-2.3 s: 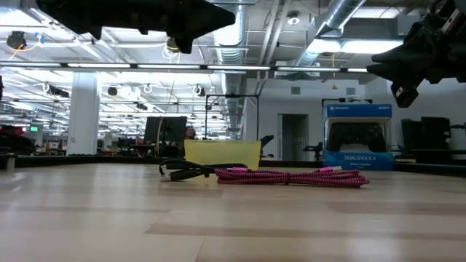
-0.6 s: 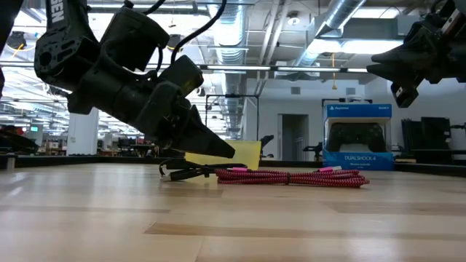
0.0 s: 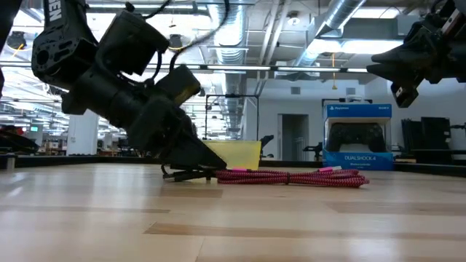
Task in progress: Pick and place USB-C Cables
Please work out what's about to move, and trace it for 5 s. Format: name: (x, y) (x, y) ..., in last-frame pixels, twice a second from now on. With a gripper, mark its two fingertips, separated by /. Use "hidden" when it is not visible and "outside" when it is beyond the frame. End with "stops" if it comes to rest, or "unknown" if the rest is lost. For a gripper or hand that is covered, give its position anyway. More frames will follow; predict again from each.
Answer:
black cable bundle: (200, 172) (199, 172) (195, 172) (188, 172) (187, 171) (187, 171) (187, 171) (194, 170) (201, 148) (208, 127) (221, 80)
pink braided cable bundle: (291, 178) (283, 174) (273, 172) (264, 173) (264, 173) (264, 173) (264, 173) (271, 174) stops
robot's left gripper: (223, 167)/(224, 167) (212, 172)/(216, 177) (205, 163)/(210, 168) (207, 163)/(213, 166) (190, 154)/(195, 157) (183, 160)/(191, 163) (179, 175)/(187, 179) (181, 180)/(183, 181) (185, 175)/(187, 175) (203, 139)/(204, 139) (219, 65)/(219, 65)

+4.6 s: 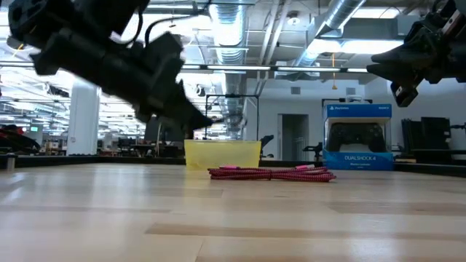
black cable bundle: (210, 122) (223, 69) (236, 20) (238, 22) (228, 52) (220, 68) (220, 98) (219, 135) (214, 150) (210, 153) (208, 156)
robot's left gripper: (208, 124)/(208, 124) (220, 56)/(220, 55) (237, 20)/(237, 19) (237, 29)/(237, 28) (231, 56)/(231, 56) (215, 73)/(216, 73) (219, 96)/(219, 96) (218, 141)/(218, 141) (216, 146)/(216, 146) (209, 158)/(209, 158) (208, 158)/(209, 158)

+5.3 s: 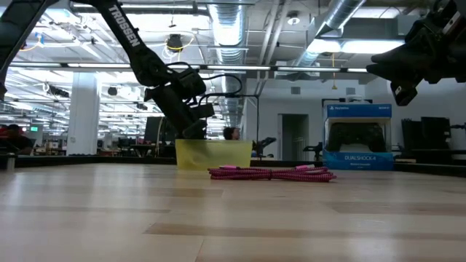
pink braided cable bundle: (271, 174) (271, 174) (271, 174) (271, 174) (271, 174) (271, 174) (271, 174) (271, 174) (273, 174) (281, 174) (285, 174)
robot's left gripper: (208, 158)/(209, 158) (210, 156)/(213, 156) (220, 143)/(223, 142) (245, 103)/(248, 101) (272, 56)/(277, 52) (265, 53)/(270, 48) (254, 83)/(258, 76) (267, 78)/(272, 70) (269, 155)/(274, 153) (267, 179)/(272, 179) (268, 190)/(269, 190)

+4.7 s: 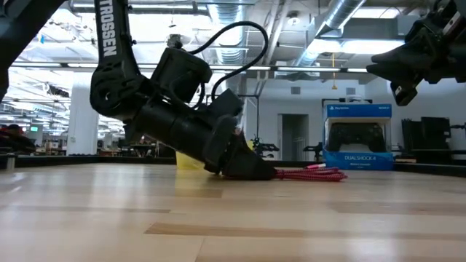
pink braided cable bundle: (284, 174) (286, 173) (284, 172) (281, 138) (270, 83) (259, 68) (248, 78) (237, 88) (227, 99) (217, 109) (212, 122)
robot's left gripper: (268, 188)/(271, 188) (268, 190)/(269, 190) (272, 175)/(272, 175) (273, 137)/(273, 137) (268, 83)/(268, 82) (251, 49)/(252, 48) (250, 57)/(250, 56) (234, 86)/(234, 85) (218, 100)/(219, 100) (208, 110)/(208, 110) (206, 133)/(206, 133)

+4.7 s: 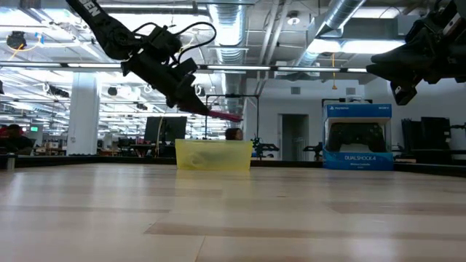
pink braided cable bundle: (213, 114) (211, 128) (209, 142) (209, 149) (214, 153) stops
robot's left gripper: (207, 113)/(207, 113) (206, 137)/(206, 137) (207, 137)/(207, 137) (204, 143)/(204, 143) (213, 154)/(213, 154) (211, 154)/(212, 155) (219, 137)/(223, 136) (251, 55)/(255, 50) outside (174, 5)/outside (151, 57)/(154, 47)

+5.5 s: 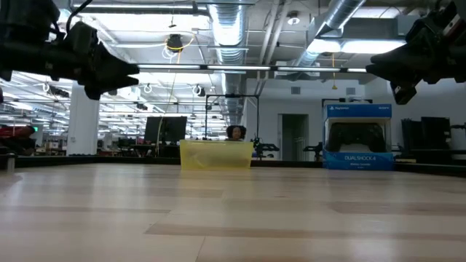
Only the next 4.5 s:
robot's left gripper: (139, 80)/(140, 71) (134, 90)/(135, 82) (133, 95)/(134, 88) stops

